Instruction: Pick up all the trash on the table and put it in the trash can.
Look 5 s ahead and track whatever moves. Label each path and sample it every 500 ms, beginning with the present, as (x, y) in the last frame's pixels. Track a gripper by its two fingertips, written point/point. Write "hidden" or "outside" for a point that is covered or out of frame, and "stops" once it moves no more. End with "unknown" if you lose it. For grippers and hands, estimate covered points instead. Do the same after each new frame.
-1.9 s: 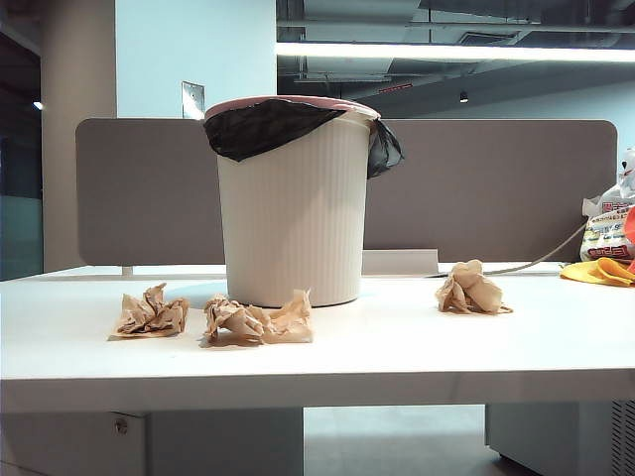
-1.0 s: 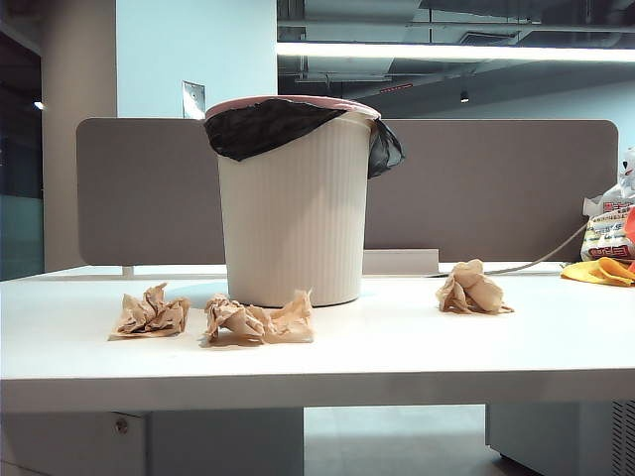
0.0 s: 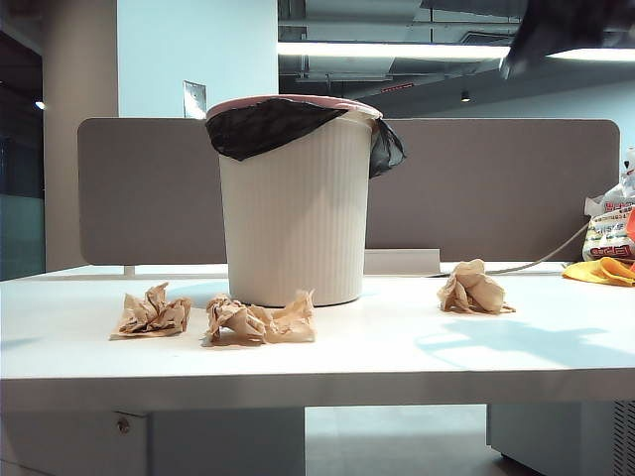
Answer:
crumpled brown paper ball: (472, 289) (472, 289) (472, 289) (461, 190) (449, 74) hidden (312, 26) hidden hidden hidden hidden
robot's left gripper: outside (250, 28)/(251, 27) (246, 63)/(307, 21) (263, 75)/(322, 29) (292, 39)/(293, 38) outside outside outside outside outside outside
robot's right gripper: (505, 66)/(509, 67) (478, 210)/(481, 210) (436, 256)/(493, 253) (460, 310)/(479, 308) (469, 174)/(472, 173) outside (320, 47)/(323, 48) (296, 69)/(345, 78) outside outside (314, 138)/(318, 140)

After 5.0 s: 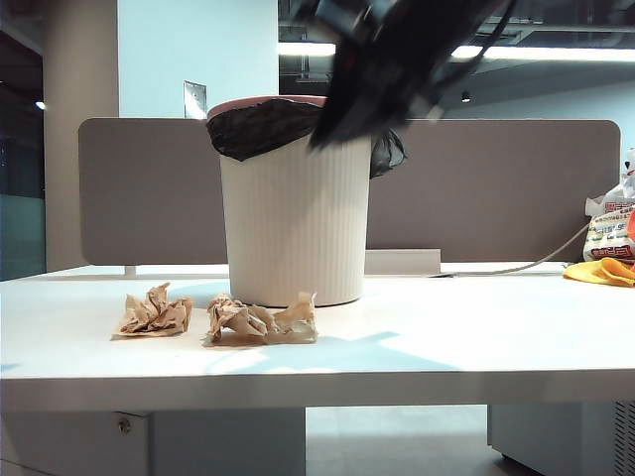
long crumpled brown paper: (259, 320) (259, 320) (262, 323) (246, 250) (271, 39) (330, 9) (318, 70) (297, 89) (294, 90) hidden hidden
robot's left gripper: outside (115, 32)/(117, 31) (115, 32)/(116, 32) (117, 31)/(118, 30) outside outside outside outside outside outside outside
robot's right gripper: (310, 147)/(313, 149) (210, 300)/(238, 297) (187, 342)/(261, 326) (234, 318)/(238, 318) outside outside (312, 86)/(315, 87) (275, 60)/(323, 72) outside (181, 31)/(185, 34) (168, 201)/(172, 201)

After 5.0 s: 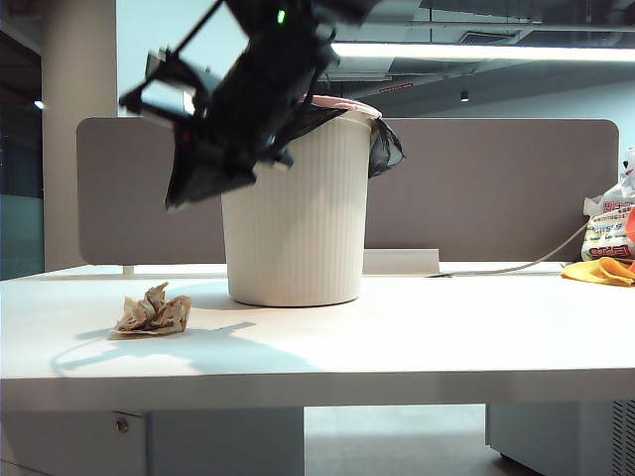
crumpled brown paper wad: (151, 313) (148, 313) (139, 313) (134, 252) (196, 186) (259, 120) (301, 77) stops
robot's left gripper: outside (47, 14)/(49, 14) (48, 16)/(49, 16) (51, 6)/(52, 5) outside outside outside outside outside outside outside
robot's right gripper: (167, 206)/(171, 206) (107, 290)/(186, 296) (138, 317)/(181, 315) (163, 237)/(168, 238) outside (327, 7)/(330, 8) (321, 72)/(324, 73) (301, 36)/(356, 45) outside outside outside

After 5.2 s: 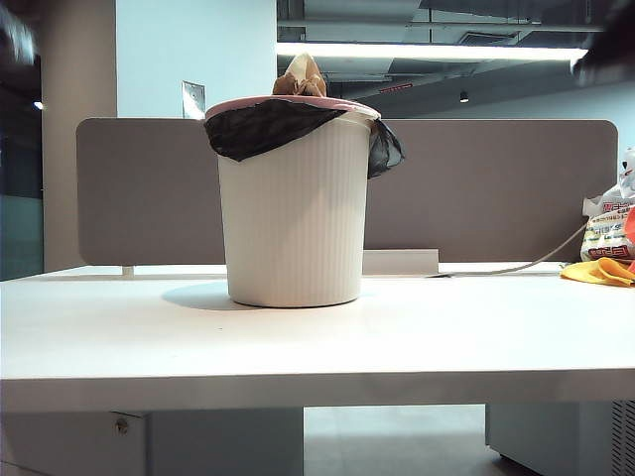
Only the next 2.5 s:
robot's left gripper: (26, 55)/(27, 54) (39, 186)/(40, 185) (31, 205)/(33, 204) (10, 175)/(11, 174) outside outside
robot's right gripper: (578, 64)/(582, 65) (593, 249)/(597, 250) (609, 273)/(614, 274) (628, 227)/(633, 229) outside outside

